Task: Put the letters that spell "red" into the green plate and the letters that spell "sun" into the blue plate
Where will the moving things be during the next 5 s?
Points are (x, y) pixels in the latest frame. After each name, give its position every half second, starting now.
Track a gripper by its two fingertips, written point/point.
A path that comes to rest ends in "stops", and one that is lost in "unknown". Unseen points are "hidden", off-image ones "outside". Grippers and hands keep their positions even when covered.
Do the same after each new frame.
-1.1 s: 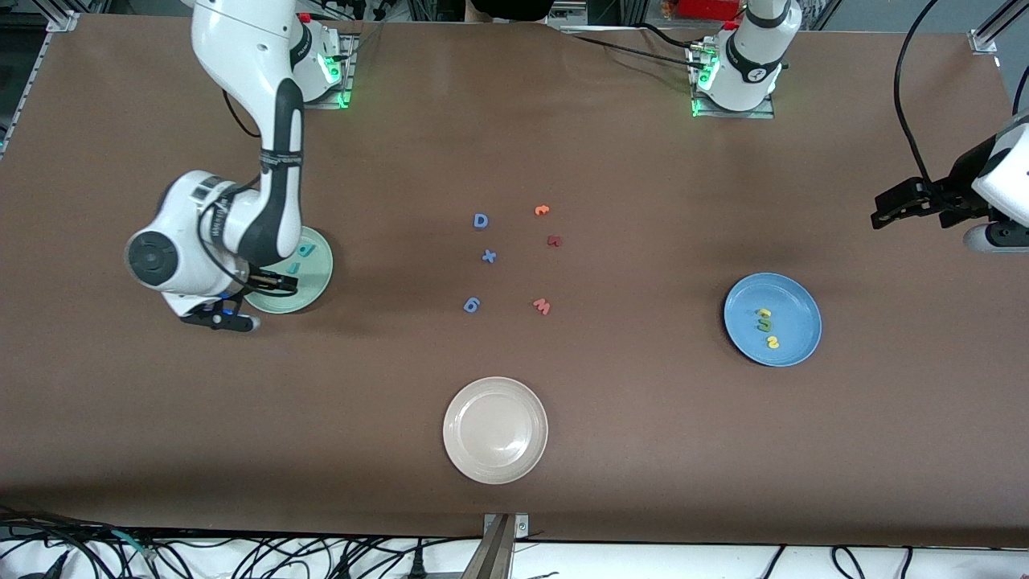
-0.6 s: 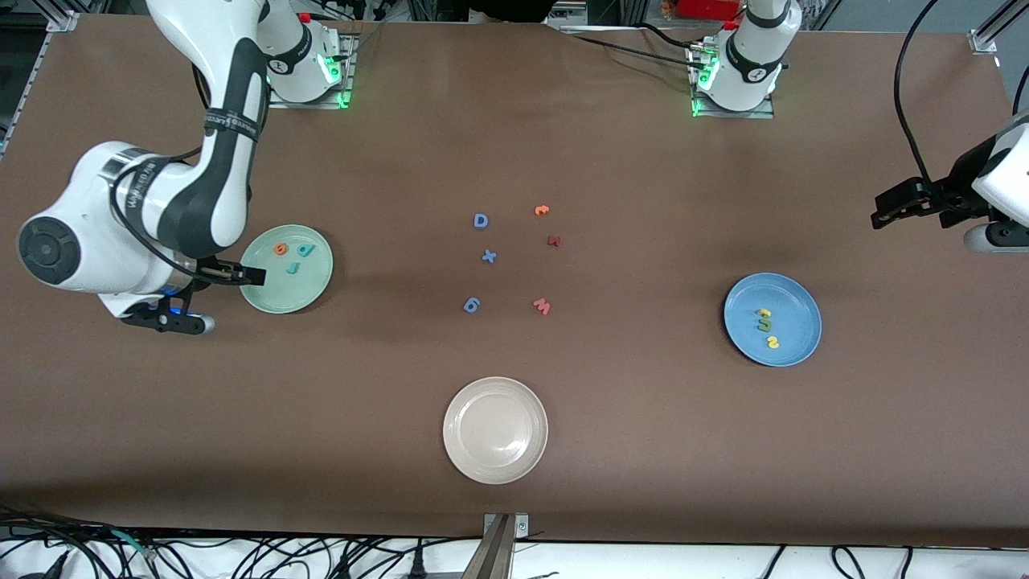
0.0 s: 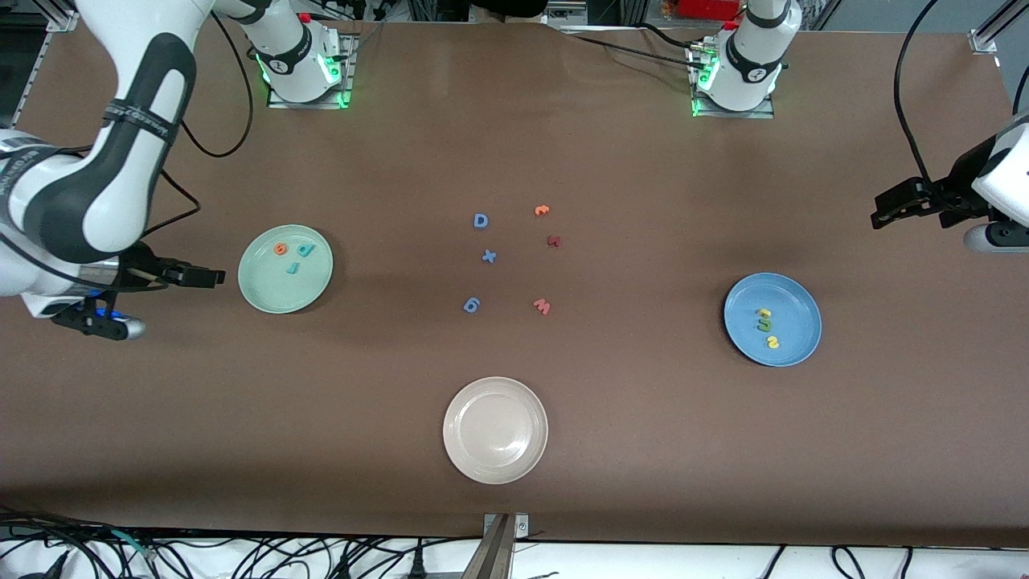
robot's right gripper: (178, 266)/(221, 277) (139, 276)/(185, 283) (98, 258)/(150, 261) (77, 257)/(134, 258) (97, 258)/(152, 259) stops

